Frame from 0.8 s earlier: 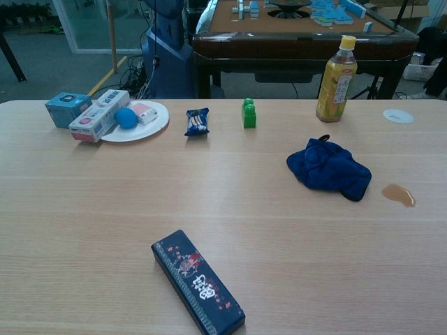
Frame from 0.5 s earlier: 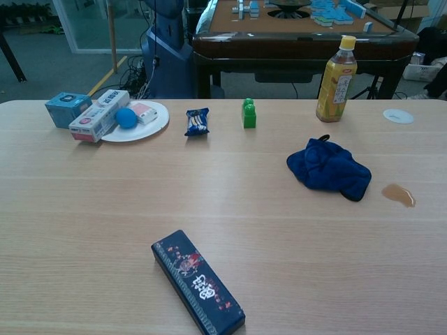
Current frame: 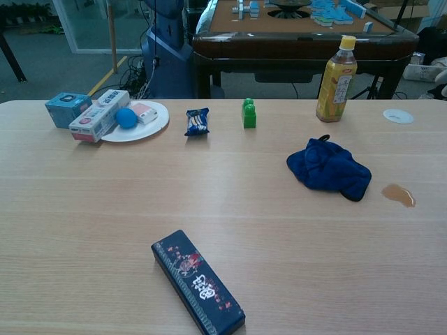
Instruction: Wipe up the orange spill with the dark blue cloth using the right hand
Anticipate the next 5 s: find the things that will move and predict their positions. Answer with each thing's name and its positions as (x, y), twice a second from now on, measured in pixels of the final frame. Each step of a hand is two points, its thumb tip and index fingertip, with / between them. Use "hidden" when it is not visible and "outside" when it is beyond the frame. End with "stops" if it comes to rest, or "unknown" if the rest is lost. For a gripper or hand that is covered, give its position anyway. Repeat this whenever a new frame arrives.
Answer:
dark blue cloth: (330, 168) (330, 168) (330, 168) (330, 168) (348, 160) (389, 166) (408, 190) (400, 202) (402, 200) (412, 210) (380, 228)
five-fingered robot hand: (443, 94)/(436, 81) (390, 136)/(369, 103) (350, 168)/(321, 123) (334, 172)/(311, 136) (349, 150)/(336, 127) (393, 150)/(384, 132) (403, 178)/(390, 161) (387, 192)/(373, 175) (397, 189)/(383, 173) (405, 203)/(388, 185) (363, 221)/(343, 201)

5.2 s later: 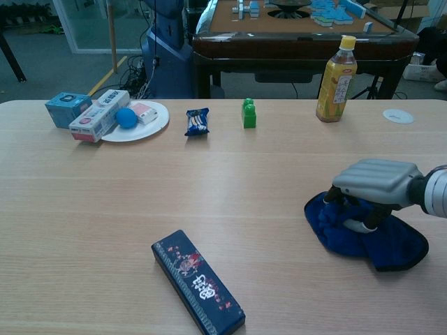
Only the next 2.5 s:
dark blue cloth: (363, 231) (359, 188) (286, 160) (284, 189) stops
five-fingered robot hand: (344, 223)/(324, 203) (343, 171)/(332, 154) (290, 139)/(280, 117) (300, 154)/(268, 97) (422, 144)/(383, 76) outside

